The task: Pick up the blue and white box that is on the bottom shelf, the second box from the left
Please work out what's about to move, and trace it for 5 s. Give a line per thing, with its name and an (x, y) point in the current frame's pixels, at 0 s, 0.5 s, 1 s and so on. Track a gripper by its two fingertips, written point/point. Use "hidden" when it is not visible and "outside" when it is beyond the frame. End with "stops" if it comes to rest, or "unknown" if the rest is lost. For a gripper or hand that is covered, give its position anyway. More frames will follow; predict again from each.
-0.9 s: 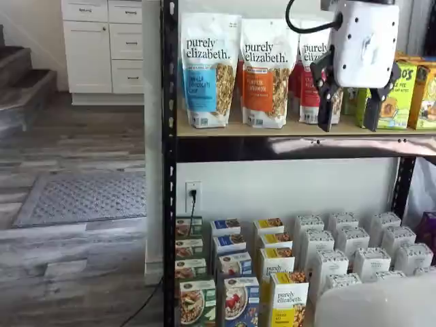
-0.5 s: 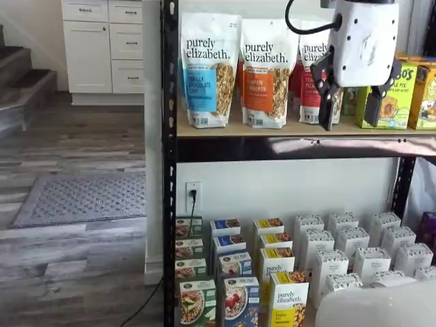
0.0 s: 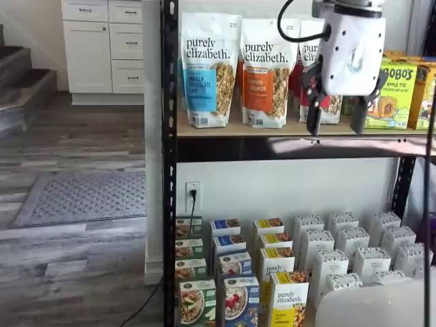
robot gripper: (314, 135)/(358, 134) (295, 158)/(337, 160) (284, 186)/(323, 187) (275, 209)/(312, 208) (263, 230)/(299, 229) (251, 248)/(286, 247) (244, 263)/(278, 262) (241, 275)/(272, 274) (236, 284)/(268, 282) (233, 289)/(265, 286) (232, 290)/(263, 287)

